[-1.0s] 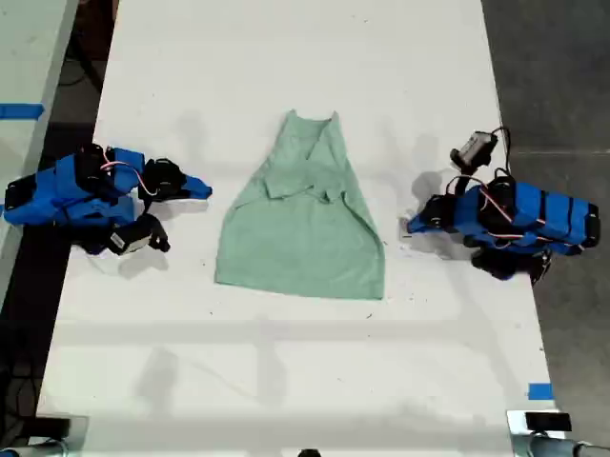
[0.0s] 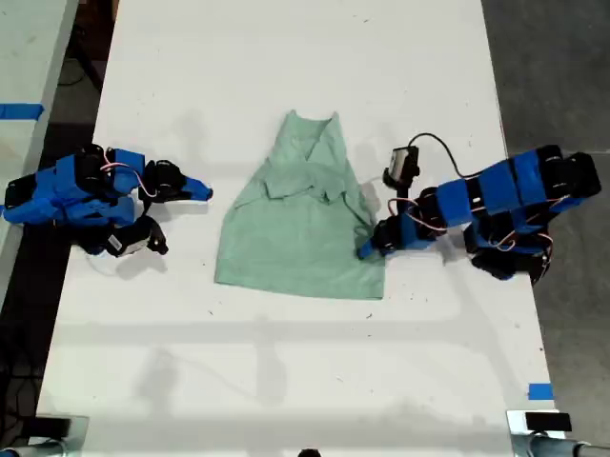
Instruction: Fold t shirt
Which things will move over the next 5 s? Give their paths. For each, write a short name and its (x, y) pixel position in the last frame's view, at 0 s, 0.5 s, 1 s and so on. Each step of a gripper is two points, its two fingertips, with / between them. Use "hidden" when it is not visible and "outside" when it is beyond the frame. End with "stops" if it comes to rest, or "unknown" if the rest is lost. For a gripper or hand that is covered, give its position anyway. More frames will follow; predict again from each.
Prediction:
green t-shirt: (304, 221) (305, 221) (312, 223) (318, 223) (320, 225) (309, 221) stops
robot's right gripper: (376, 250)/(391, 251) (378, 253)/(381, 253) (384, 251)/(406, 250) (385, 254)/(391, 254) (364, 239)/(365, 239) (325, 250)/(347, 245) (379, 229)/(380, 229) (398, 231)/(399, 231) stops

